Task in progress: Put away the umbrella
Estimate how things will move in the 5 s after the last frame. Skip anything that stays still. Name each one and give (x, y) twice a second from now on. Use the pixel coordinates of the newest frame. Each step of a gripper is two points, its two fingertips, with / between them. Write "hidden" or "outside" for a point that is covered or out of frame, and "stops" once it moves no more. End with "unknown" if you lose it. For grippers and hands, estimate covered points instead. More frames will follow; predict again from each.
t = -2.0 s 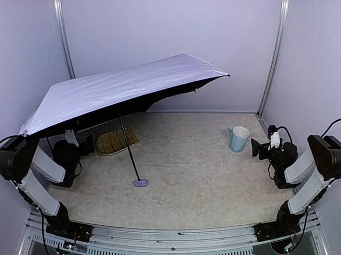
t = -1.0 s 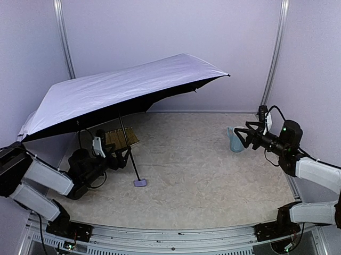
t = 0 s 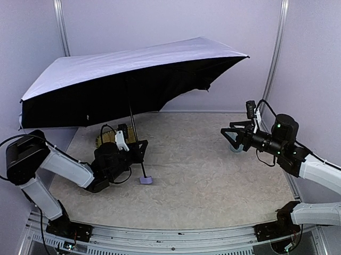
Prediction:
lavender folding umbrella: (128, 85) (143, 59) (175, 61) (174, 62) (178, 66) (174, 64) (166, 70) (171, 77) (177, 79) (176, 86) (175, 92)
robot's left gripper: (145, 141)/(146, 141) (171, 126)/(172, 126) (194, 151)/(195, 151) (203, 153)/(203, 154) (203, 153)/(203, 154) (202, 153)/(203, 153) (196, 161)/(200, 166) (201, 166)/(201, 167) (203, 168)/(203, 169) (203, 168)/(203, 169) (202, 165)/(203, 166)
robot's right gripper: (222, 130)/(230, 125) (204, 105)/(208, 98) (195, 73)/(196, 73) (200, 64)/(198, 69) (193, 76)/(193, 81) (190, 79)/(190, 79) (190, 83)/(190, 83) (195, 73)/(197, 75) (193, 66)/(194, 68) (194, 67)/(196, 69) (198, 70)/(199, 71)

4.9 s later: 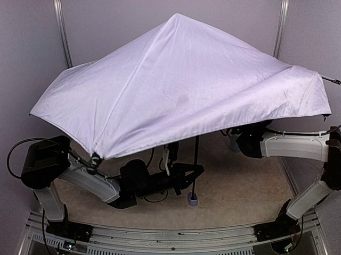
lavender folding umbrella: (175, 91) (177, 92) (181, 95) (188, 102) (187, 117) (177, 148) (183, 146) (189, 143) (192, 142) (191, 144) (190, 145)
robot's left gripper: (202, 168)/(203, 168) (201, 164)/(202, 165) (197, 155)/(198, 156) (196, 155)/(197, 156) (196, 155)/(197, 155) (175, 159)/(176, 160) (174, 165)/(175, 166) (171, 168)/(172, 170) (146, 154)/(152, 161) (72, 130)/(85, 122) (89, 113)/(102, 108)
robot's right gripper: (199, 68)/(200, 69) (197, 71)/(199, 72) (195, 77)/(206, 76) (196, 70)/(205, 70) (195, 72)/(198, 72) (168, 85)/(171, 84) (165, 99)/(167, 98) (170, 101)/(172, 100) (200, 68)/(203, 68) (228, 46)/(230, 45) (183, 100)/(185, 98)

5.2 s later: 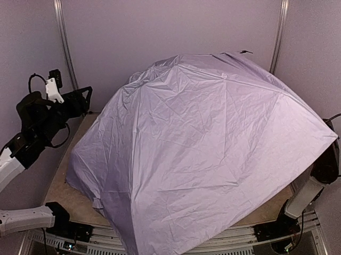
lavender folding umbrella: (189, 146) (164, 141) (160, 161) (174, 132) (186, 127) (193, 137) (180, 149) (171, 153) (157, 147) (146, 150) (155, 163)
robot's left gripper: (75, 92)/(90, 88) (75, 89)/(90, 86) (115, 126)/(130, 130) (91, 98)/(105, 100) (120, 100)/(132, 114) (126, 105)/(138, 121) (133, 104)/(147, 123) (147, 110)/(153, 118) (142, 115)/(146, 118) (129, 90)/(134, 92) (157, 151)/(160, 153)
robot's right gripper: (161, 95)/(162, 92) (147, 114)/(149, 111) (153, 161)/(154, 159) (165, 117)/(167, 114) (167, 120)/(168, 117) (183, 112)/(184, 108) (165, 130)/(166, 126) (164, 142)/(164, 138) (176, 162)/(182, 136) (201, 147)/(217, 129) (219, 141)/(238, 128)

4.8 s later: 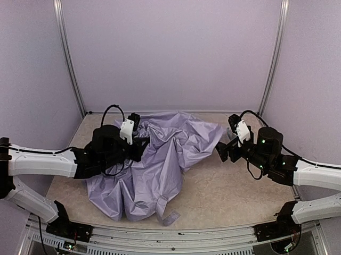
lavender folding umbrella: (149, 164) (162, 162) (160, 161) (157, 170) (149, 174) (153, 176) (153, 176) (154, 178) (155, 182) (155, 182) (157, 163)
robot's left gripper: (145, 138)/(149, 140) (160, 152)/(163, 153) (157, 132)/(159, 134) (156, 153)/(158, 156) (155, 156)/(157, 159) (159, 159)/(162, 166) (155, 156)/(160, 168) (155, 155)/(156, 157) (160, 153)/(161, 156) (156, 139)/(162, 156) (126, 123)/(139, 139)
robot's right gripper: (213, 142)/(232, 128) (220, 139)/(239, 125) (214, 132)/(224, 106) (176, 161)/(173, 133) (161, 170)/(156, 150) (158, 170)/(157, 161) (157, 172)/(155, 156) (164, 176)/(161, 150) (154, 164)/(153, 154) (157, 166)/(156, 158) (154, 153)/(155, 146)

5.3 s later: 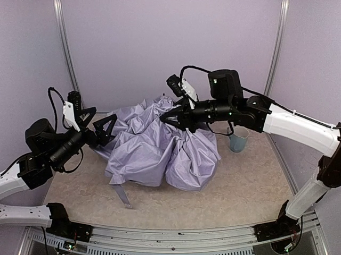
lavender folding umbrella: (159, 145) (155, 176) (153, 163) (161, 159) (173, 166) (176, 177) (170, 174) (170, 175) (178, 183) (178, 190) (176, 188)
robot's left gripper: (95, 109)/(115, 115) (85, 106)/(104, 109) (100, 114)/(121, 121) (126, 123)/(142, 144) (152, 132)/(165, 154) (161, 151)/(162, 153) (151, 151)/(151, 152) (152, 152)/(153, 153) (181, 160)/(182, 161) (158, 171)/(169, 175) (136, 159)/(152, 164)
robot's right gripper: (161, 118)/(164, 113) (163, 159)/(165, 155) (162, 167)/(163, 167) (166, 131)/(166, 130) (174, 146)/(174, 145) (172, 163)/(178, 146) (197, 165)/(204, 141) (202, 168)/(202, 168) (191, 146)/(191, 146) (179, 159)/(181, 156) (185, 145)/(200, 133)

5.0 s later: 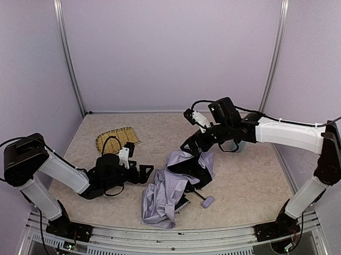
lavender folding umbrella: (176, 189) (176, 184) (176, 184) (176, 182) (178, 149) (175, 123) (172, 104) (174, 103) (192, 98) (181, 126) (168, 183)
robot's left gripper: (136, 162)/(153, 166) (124, 137)/(140, 142) (119, 138)/(135, 144) (119, 140)/(135, 148) (128, 142)/(136, 154) (147, 168)/(153, 186) (163, 162)/(170, 182) (174, 182)/(174, 183) (151, 176)/(151, 176) (155, 158)/(155, 158) (166, 148)/(166, 148)
robot's right gripper: (181, 148)/(195, 136) (209, 184)/(215, 179) (194, 200)/(201, 194) (195, 193)/(195, 192) (196, 155)/(197, 155) (194, 114)/(194, 114) (191, 107)/(191, 107) (192, 106)/(192, 106) (213, 102)/(214, 101) (199, 140)/(199, 139) (191, 209)/(191, 208)

